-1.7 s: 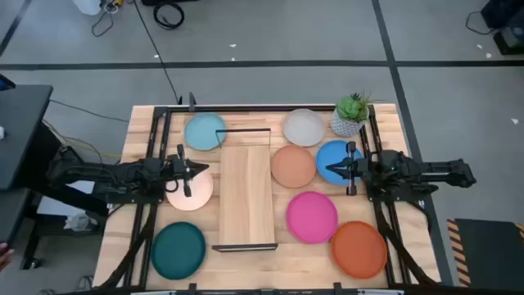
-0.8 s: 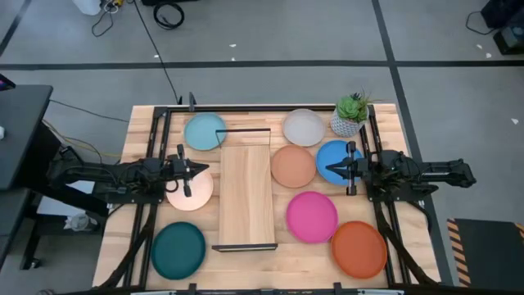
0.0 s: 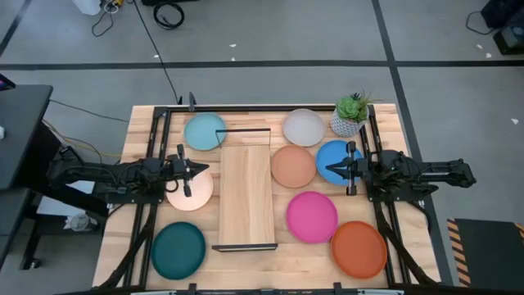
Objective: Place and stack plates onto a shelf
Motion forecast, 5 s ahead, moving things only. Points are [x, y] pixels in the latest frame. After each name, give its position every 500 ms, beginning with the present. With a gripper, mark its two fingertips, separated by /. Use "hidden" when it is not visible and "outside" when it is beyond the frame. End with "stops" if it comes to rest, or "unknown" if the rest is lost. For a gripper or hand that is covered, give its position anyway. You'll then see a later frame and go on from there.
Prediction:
robot's left gripper: [209, 166]/[209, 166] [209, 166]/[209, 166] [209, 165]/[209, 166] [208, 163]/[208, 164] [194, 149]/[194, 149] [174, 136]/[174, 137] [169, 122]/[169, 122] [163, 109]/[162, 109] [169, 108]/[169, 110] [179, 113]/[178, 115] [179, 114]/[179, 116]
robot's right gripper: [326, 167]/[326, 166] [326, 167]/[326, 166] [326, 167]/[326, 166] [326, 167]/[326, 166] [338, 148]/[338, 147] [357, 117]/[358, 117] [355, 119]/[354, 119] [336, 124]/[336, 124] [324, 158]/[325, 156] [325, 176]/[329, 168] [332, 175]/[336, 168]

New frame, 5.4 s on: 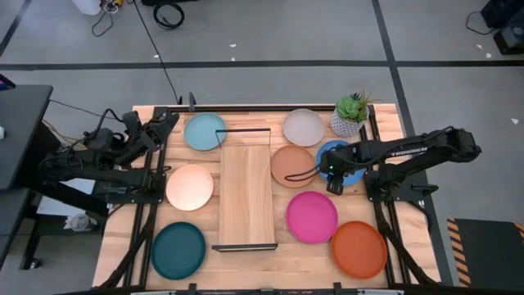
blue plate: [340, 162] [340, 162] [339, 161] [329, 159] [290, 164] [261, 175] [248, 170] [244, 167] stops
robot's left gripper: [180, 115]/[180, 116] [180, 115]/[180, 117] [180, 115]/[180, 117] [180, 115]/[180, 117] [181, 117]/[181, 118] [200, 136]/[199, 137] [197, 134]/[199, 137] [195, 130]/[196, 134] stops
robot's right gripper: [327, 178]/[329, 170] [323, 181]/[326, 174] [326, 181]/[327, 179] [324, 176]/[324, 175] [299, 188]/[298, 187] [279, 195]/[278, 194] [263, 187]/[262, 186] [257, 187]/[256, 185] [261, 188]/[258, 183] [286, 181]/[286, 175] [298, 193]/[298, 188]

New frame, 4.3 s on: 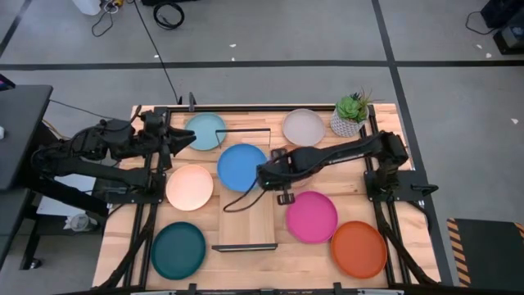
tan plate: [293, 166] [293, 166] [293, 166] [294, 166] [298, 166] [291, 174] [270, 196] [252, 214] [246, 219] stops
robot's right gripper: [276, 181]/[276, 176] [296, 189]/[296, 184] [302, 191]/[302, 185] [301, 189]/[300, 183] [304, 186]/[304, 185] [302, 181]/[302, 181] [288, 208]/[288, 207] [275, 226]/[275, 226] [270, 230]/[269, 229] [268, 227]/[266, 225] [285, 200]/[284, 197]

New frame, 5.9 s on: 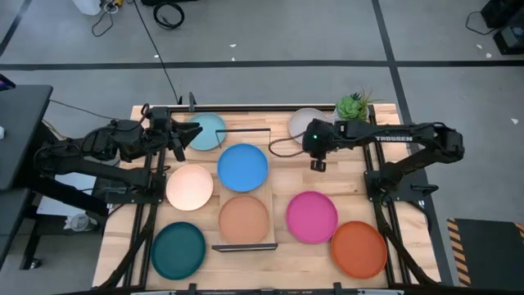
grey plate: [309, 126] [309, 127] [309, 128] [301, 146] [290, 169] [280, 191] [259, 208] [244, 219] stops
robot's left gripper: [200, 124]/[203, 127] [198, 121]/[201, 124] [198, 121]/[201, 124] [198, 121]/[201, 124] [198, 121]/[201, 124] [197, 119]/[200, 122] [197, 119]/[200, 123] [199, 123]/[202, 126] [201, 127]/[204, 131] [202, 153]/[204, 158] [197, 186]/[199, 190]
robot's right gripper: [308, 152]/[308, 147] [305, 148]/[307, 138] [305, 151]/[306, 146] [307, 158]/[307, 157] [310, 176]/[310, 176] [305, 208]/[304, 208] [282, 222]/[281, 221] [270, 229]/[269, 228] [267, 226]/[264, 225] [270, 212]/[267, 209] [286, 162]/[286, 158]

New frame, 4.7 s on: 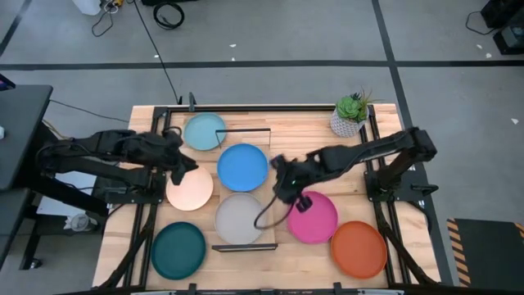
cream plate: [189, 187] [189, 187] [189, 187] [189, 187] [189, 188] [187, 193] [196, 182] [228, 177] [237, 208] [238, 218] [238, 216]
robot's left gripper: [196, 164]/[199, 168] [196, 199]/[198, 204] [197, 209]/[200, 214] [195, 203]/[199, 212] [196, 212]/[196, 212] [196, 212]/[196, 212] [204, 198]/[204, 199] [220, 191]/[220, 193] [219, 232]/[218, 233] [219, 236]/[217, 238] [224, 234]/[220, 241]
robot's right gripper: [277, 192]/[275, 188] [291, 153]/[292, 149] [298, 149]/[298, 144] [298, 152]/[298, 147] [298, 152]/[298, 148] [298, 150]/[298, 145] stops

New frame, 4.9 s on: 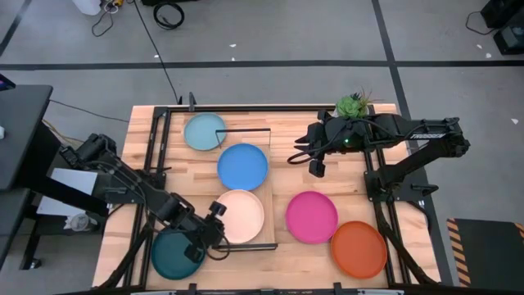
robot's left gripper: [224, 235]/[220, 242] [220, 218]/[219, 222] [226, 192]/[227, 195] [230, 190]/[231, 193] [238, 180]/[239, 183] [240, 183]/[241, 186] [233, 186]/[234, 189] [220, 174]/[220, 174] [206, 160]/[206, 160] [200, 154]/[201, 154] [196, 152]/[196, 152]
robot's right gripper: [295, 147]/[296, 143] [294, 151]/[294, 146] [287, 161]/[288, 156] [285, 159]/[286, 155] [283, 155]/[284, 151] [283, 154]/[284, 150] [285, 155]/[285, 151] [284, 153]/[285, 149] [284, 155]/[285, 151] [284, 153]/[284, 148] [282, 151]/[283, 147]

